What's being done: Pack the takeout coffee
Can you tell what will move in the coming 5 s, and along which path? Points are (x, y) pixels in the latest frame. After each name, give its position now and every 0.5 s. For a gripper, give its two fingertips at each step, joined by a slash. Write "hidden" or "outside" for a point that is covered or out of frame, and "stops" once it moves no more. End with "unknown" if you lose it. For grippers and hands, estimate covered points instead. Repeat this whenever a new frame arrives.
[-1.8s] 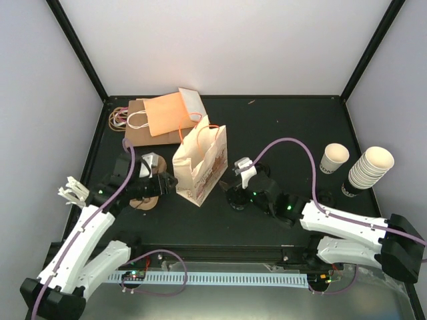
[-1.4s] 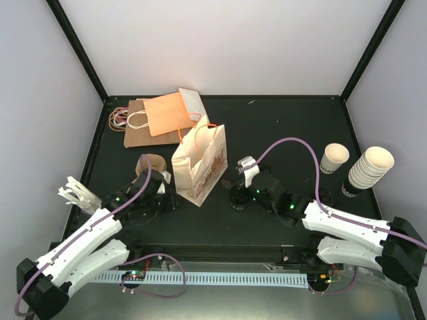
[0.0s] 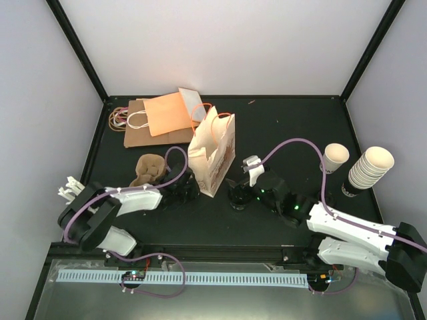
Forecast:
paper bag with orange handles: (212, 153) (216, 148) (220, 144) (223, 139) stops
left gripper: (196, 183)/(198, 193) (186, 174)/(187, 187) (176, 165)/(177, 180) (166, 156)/(166, 173) (162, 155)/(161, 173) (161, 153)/(159, 171) (162, 157)/(160, 175) (162, 159)/(160, 176) (163, 162)/(153, 171) (164, 165)/(145, 166) (164, 166)/(142, 165)
right gripper: (233, 197)/(225, 179) (233, 199)/(226, 181) (233, 200)/(226, 183) (234, 202)/(226, 185) (230, 201)/(221, 185) (224, 198)/(212, 183) (217, 202)/(203, 187) stops

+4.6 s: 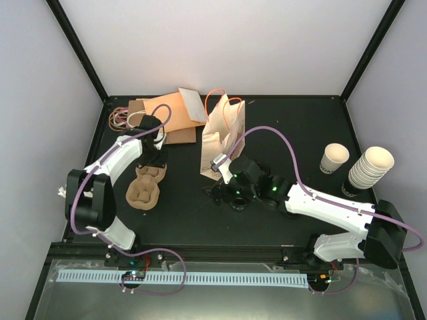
brown pulp cup carrier: (146, 182) (146, 182) (146, 182) (147, 182) (147, 182) (147, 183) (147, 183) (149, 185) (150, 187) (151, 190) (153, 190)
brown pulp cup carrier: (146, 183) (146, 183) (146, 183) (147, 183) (147, 183) (147, 184) (147, 184) (149, 187) (151, 189) (153, 192) (155, 192)
left gripper: (164, 166)/(143, 165) (164, 166)/(142, 165) (164, 166)/(142, 164) (163, 165)/(142, 164) (162, 165)/(142, 163) (162, 169)/(143, 167) (159, 169)/(148, 168) (158, 170)/(150, 169) (158, 171)/(152, 171) stops
right gripper: (218, 205)/(202, 189) (218, 205)/(202, 190) (217, 205)/(202, 190) (217, 205)/(202, 191) (216, 206)/(202, 192) (209, 206)/(195, 193) (209, 207)/(195, 193) (202, 202)/(189, 188) (194, 196)/(182, 183) (187, 191)/(176, 178) (180, 187)/(173, 175)

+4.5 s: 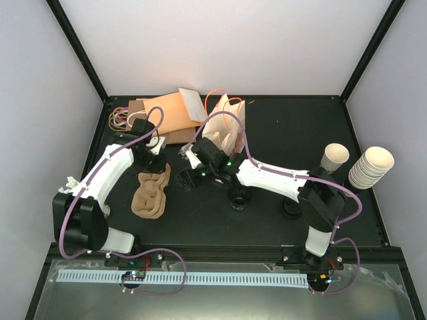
paper bag with orange handles: (223, 139) (224, 136) (225, 133) (225, 132) (225, 132) stops
right gripper: (186, 191)/(175, 177) (180, 187)/(173, 175) (173, 183)/(170, 172) (171, 183)/(170, 172) (171, 183)/(170, 172) (173, 182)/(172, 171) (172, 181)/(172, 172) (170, 179)/(169, 173) (168, 178)/(168, 173) stops

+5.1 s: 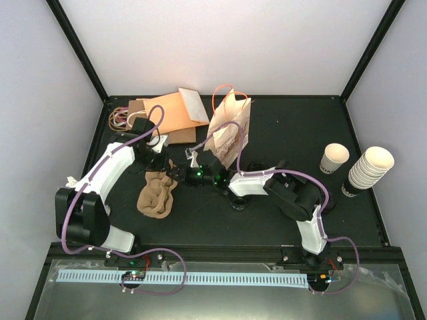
paper bag with orange handles: (228, 129) (231, 128) (233, 127) (233, 126) (233, 126) (235, 126) stops
right gripper: (167, 175)/(167, 172) (170, 176)/(170, 173) (170, 176)/(170, 173) (169, 175)/(169, 172) (172, 177)/(172, 174) (175, 179)/(175, 174) (172, 178)/(172, 173) (168, 175)/(168, 171) (165, 173)/(165, 169) (167, 175)/(167, 171) (169, 177)/(169, 174)

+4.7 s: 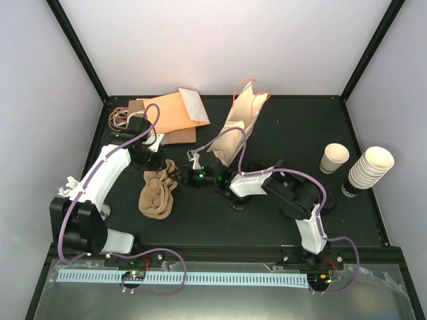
brown pulp cup carrier: (158, 188) (157, 187) (156, 186) (153, 183) (177, 199) (197, 201) (208, 206) stops
left gripper: (159, 170)/(155, 170) (159, 168)/(155, 169) (159, 166)/(156, 168) (159, 161)/(157, 164) (188, 177)/(187, 181) (211, 182)/(209, 186) (222, 172)/(217, 189) (182, 164)/(183, 183) stops
right gripper: (169, 177)/(169, 173) (169, 178)/(169, 174) (169, 179)/(169, 175) (169, 176)/(169, 173) (200, 172)/(198, 166) (231, 177)/(229, 168) (232, 188)/(228, 178) (226, 199)/(219, 189) (222, 216)/(208, 207) (219, 219)/(204, 210) (216, 219)/(202, 211)

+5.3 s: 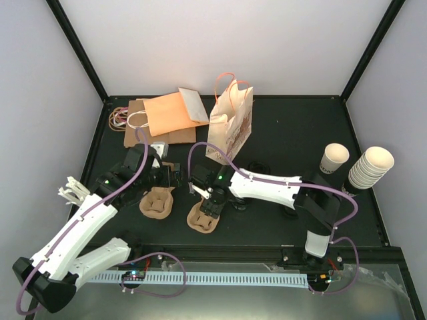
brown pulp cup carrier: (208, 205) (208, 205) (208, 204) (208, 204) (208, 201) (211, 191) (231, 167) (268, 145) (277, 146) stops
left gripper: (180, 165)/(180, 185) (179, 165)/(179, 185) (178, 165)/(178, 185) (176, 165)/(176, 185) (174, 163)/(174, 183) (170, 158)/(171, 178) (178, 143)/(178, 161) (208, 113)/(207, 123) (217, 99)/(213, 111) stops
right gripper: (216, 218)/(201, 210) (213, 216)/(200, 209) (210, 214)/(200, 209) (208, 213)/(202, 209) (208, 208)/(203, 206) (210, 197)/(206, 194) (227, 171)/(225, 167) (265, 151)/(264, 146) (274, 151)/(273, 146) stops

